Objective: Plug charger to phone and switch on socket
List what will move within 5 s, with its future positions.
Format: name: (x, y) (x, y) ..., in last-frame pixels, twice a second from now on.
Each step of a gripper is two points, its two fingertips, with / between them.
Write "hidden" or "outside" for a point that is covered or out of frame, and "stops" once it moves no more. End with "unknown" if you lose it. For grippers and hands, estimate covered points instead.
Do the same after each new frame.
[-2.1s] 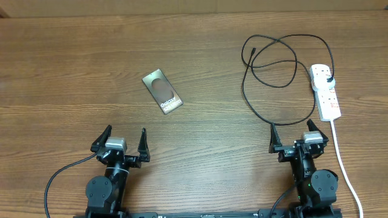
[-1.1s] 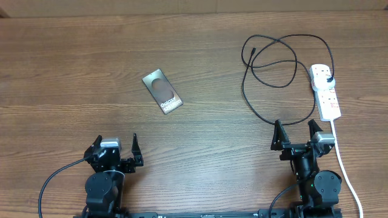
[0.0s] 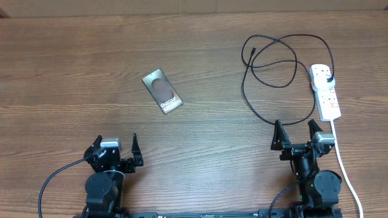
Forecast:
robot's left gripper: (102, 137)/(134, 136) (102, 137)/(134, 136) (110, 137)/(141, 136) (118, 136)/(148, 139) (115, 129)/(147, 132) (123, 125)/(152, 128) stops

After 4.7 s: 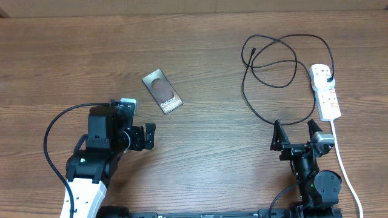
robot's left gripper: (124, 124)/(154, 127) (125, 122)/(154, 126) (126, 121)/(155, 125) (126, 121)/(155, 125) (126, 121)/(155, 125) (126, 121)/(155, 125) (126, 108)/(155, 111) (136, 83)/(166, 79) (154, 77)/(181, 69) (153, 78)/(180, 67) (152, 94)/(177, 83)

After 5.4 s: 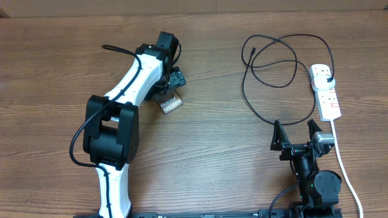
Galaxy smartphone: (162, 91) (162, 91) (162, 91) (162, 91) (162, 91) (162, 91) (167, 92) (178, 93) (189, 93) (197, 94) (198, 95)
robot's left gripper: (151, 95)/(176, 85) (152, 97)/(175, 85) (153, 101)/(176, 89) (153, 102)/(176, 90) (154, 100)/(174, 89) (155, 99)/(173, 89) (157, 98)/(174, 89) (176, 91)/(195, 83) (183, 96)/(202, 88) (193, 102)/(212, 94) (194, 103)/(213, 94)
robot's right gripper: (278, 121)/(309, 121) (278, 122)/(309, 121) (278, 122)/(309, 121) (278, 122)/(309, 121) (278, 122)/(309, 121) (278, 121)/(309, 121) (278, 122)/(309, 121) (278, 122)/(309, 121) (278, 122)/(309, 121) (278, 122)/(309, 121) (271, 124)/(279, 126)

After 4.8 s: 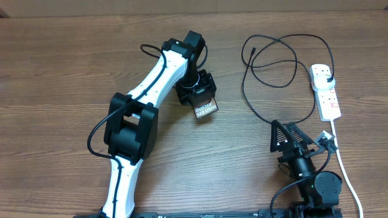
Galaxy smartphone: (199, 95) (196, 92) (193, 88) (192, 87) (195, 86) (202, 85) (208, 83) (215, 81) (225, 81) (238, 82) (236, 80)
robot's left gripper: (194, 103)/(213, 94) (187, 98)/(207, 90) (185, 94)/(204, 87) (184, 91)/(203, 85) (187, 91)/(205, 83) (199, 90)/(216, 79) (205, 88)/(221, 76) (209, 86)/(227, 67) (195, 74)/(219, 61) (190, 83)/(215, 76) (175, 102)/(200, 98)
robot's right gripper: (275, 122)/(288, 124) (266, 126)/(276, 127) (250, 113)/(267, 117) (242, 101)/(259, 105) (225, 104)/(245, 103) (212, 94)/(234, 93) (210, 90)/(227, 88) (218, 88)/(218, 88) (243, 78)/(243, 78) (246, 90)/(246, 90) (245, 89)/(245, 89)

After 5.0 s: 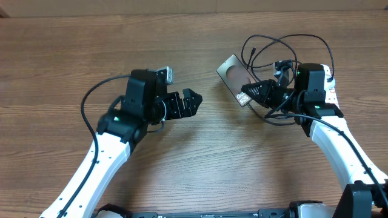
Galaxy smartphone: (236, 80) (229, 59) (204, 69) (198, 68) (199, 66) (200, 64) (200, 65) (193, 66) (186, 65) (191, 59) (203, 65)
robot's left gripper: (175, 102)/(200, 98) (195, 78)/(211, 71) (206, 73)/(215, 63) (208, 65)/(212, 58) (209, 64)/(211, 58) (209, 63)/(210, 61) (209, 63)/(210, 62) (202, 66)/(202, 66) (189, 69)/(189, 69) (198, 52)/(198, 52) (211, 67)/(211, 67)
robot's right gripper: (245, 89)/(245, 89) (237, 70)/(237, 70) (215, 78)/(215, 78) (207, 78)/(207, 78) (212, 74)/(212, 74) (212, 74)/(212, 74) (212, 73)/(213, 78) (221, 68)/(224, 76) (226, 88)/(232, 96) (235, 96)/(248, 102) (246, 105)/(263, 111)

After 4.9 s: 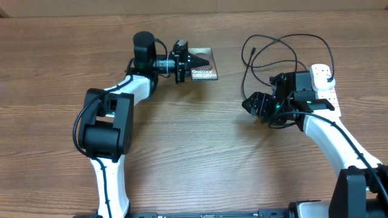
black charger cable: (285, 74) (285, 74) (285, 74) (285, 74) (285, 74) (285, 74) (285, 74) (285, 74) (286, 75) (286, 76) (285, 82)
robot's left gripper: (208, 64)/(208, 64) (214, 70)/(214, 70) (214, 70)/(214, 70) (214, 70)/(214, 70) (212, 69)/(212, 68) (212, 69)/(212, 68) (212, 69)/(212, 68) (212, 69)/(212, 68) (212, 69)/(212, 69) (211, 68)/(211, 67) (209, 64)/(209, 64)
robot's right gripper: (244, 105)/(262, 111) (246, 106)/(265, 113) (244, 106)/(267, 114) (247, 89)/(270, 95) (252, 48)/(271, 53) (242, 53)/(259, 57) (243, 56)/(255, 59) (249, 58)/(253, 59) (248, 59)/(248, 59) (258, 55)/(258, 55) (249, 81)/(249, 81)

